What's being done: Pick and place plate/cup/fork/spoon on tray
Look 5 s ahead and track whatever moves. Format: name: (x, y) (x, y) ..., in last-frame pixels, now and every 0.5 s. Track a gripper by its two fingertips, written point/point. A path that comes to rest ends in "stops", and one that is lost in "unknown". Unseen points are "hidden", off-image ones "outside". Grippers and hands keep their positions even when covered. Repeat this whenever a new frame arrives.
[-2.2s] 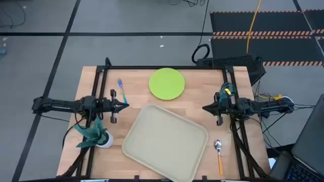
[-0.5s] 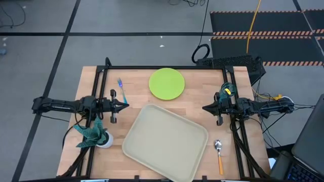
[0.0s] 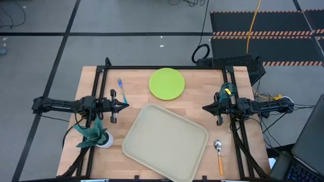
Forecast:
robot's left gripper: (130, 105)/(130, 106) (130, 105)/(130, 106) (130, 105)/(130, 106) (130, 105)/(130, 106) (130, 105)/(130, 106) (129, 104)/(129, 105) (124, 98)/(124, 99) (134, 92)/(134, 93) (136, 104)/(138, 108) (141, 109)/(147, 113) (140, 112)/(144, 116)
robot's right gripper: (202, 109)/(202, 109) (202, 109)/(202, 109) (202, 109)/(202, 109) (202, 109)/(202, 109) (202, 109)/(202, 109) (202, 108)/(202, 108) (206, 105)/(206, 105) (205, 102)/(205, 102) (204, 99)/(205, 97) (203, 98)/(206, 92) (203, 99)/(205, 93)

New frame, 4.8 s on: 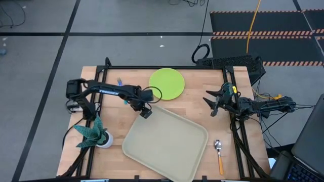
robot's left gripper: (140, 110)/(145, 115) (141, 112)/(143, 113) (140, 114)/(141, 115) (138, 110)/(139, 111) (139, 110)/(140, 111) (141, 108)/(142, 111) (141, 109)/(141, 115) (149, 104)/(146, 109) (148, 123)/(143, 127) (146, 128)/(144, 131) (143, 127)/(143, 128)
robot's right gripper: (203, 99)/(206, 93) (202, 99)/(205, 94) (202, 100)/(205, 95) (201, 105)/(202, 99) (201, 110)/(201, 104) stops

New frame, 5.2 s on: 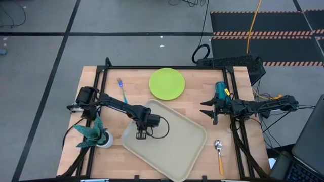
beige tray: (165, 140) (162, 140) (161, 140) (161, 140) (161, 139) (162, 138) (162, 139) (160, 138) (159, 133) (160, 126) (160, 124)
robot's left gripper: (141, 127)/(141, 128) (143, 123)/(143, 123) (161, 107)/(160, 109) (168, 101)/(167, 107) (168, 105)/(166, 109) (166, 104)/(165, 106) (162, 105)/(162, 105) (159, 106)/(159, 106) (155, 100)/(155, 101) (153, 95)/(153, 95) (153, 94)/(153, 94)

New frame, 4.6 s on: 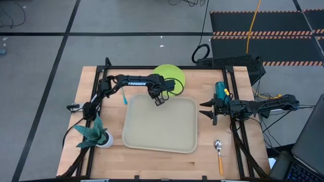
green plate: (168, 80) (168, 80) (168, 81) (168, 81) (168, 81) (170, 82) (173, 81) (175, 72) (169, 106) (155, 124) (151, 124)
robot's left gripper: (153, 93)/(153, 93) (153, 95)/(153, 95) (156, 79)/(157, 80) (151, 74)/(157, 78) (149, 75)/(155, 78) (152, 76)/(155, 77) (158, 73)/(159, 73) (160, 62)/(160, 62) (159, 92)/(159, 92) (148, 108)/(148, 108) (144, 105)/(145, 106)

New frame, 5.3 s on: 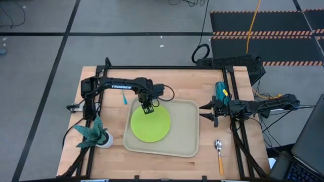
green plate: (150, 123) (150, 123) (151, 125) (152, 127) (153, 127) (153, 126) (157, 126) stops
robot's left gripper: (144, 101)/(146, 106) (146, 104)/(148, 110) (146, 111)/(147, 117) (148, 112)/(149, 118) (148, 112)/(149, 118) (148, 110)/(150, 116) (153, 113)/(154, 119) (152, 114)/(153, 120) (155, 113)/(156, 119) (161, 106)/(162, 113) (170, 96)/(171, 103)

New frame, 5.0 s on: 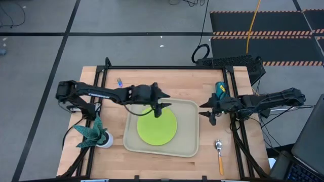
beige tray: (161, 126) (161, 126) (161, 126) (162, 127) (163, 126) (165, 125) (166, 125) stops
robot's left gripper: (170, 96)/(171, 103) (163, 101)/(164, 108) (160, 103)/(161, 110) stops
robot's right gripper: (198, 112)/(199, 107) (199, 121)/(203, 119) (196, 122)/(200, 121) (196, 123)/(200, 121) (197, 118)/(201, 115) (202, 114)/(207, 111) (202, 112)/(206, 109) (200, 114)/(204, 111) (204, 107)/(208, 103) (222, 102)/(226, 97) (224, 101)/(225, 96)

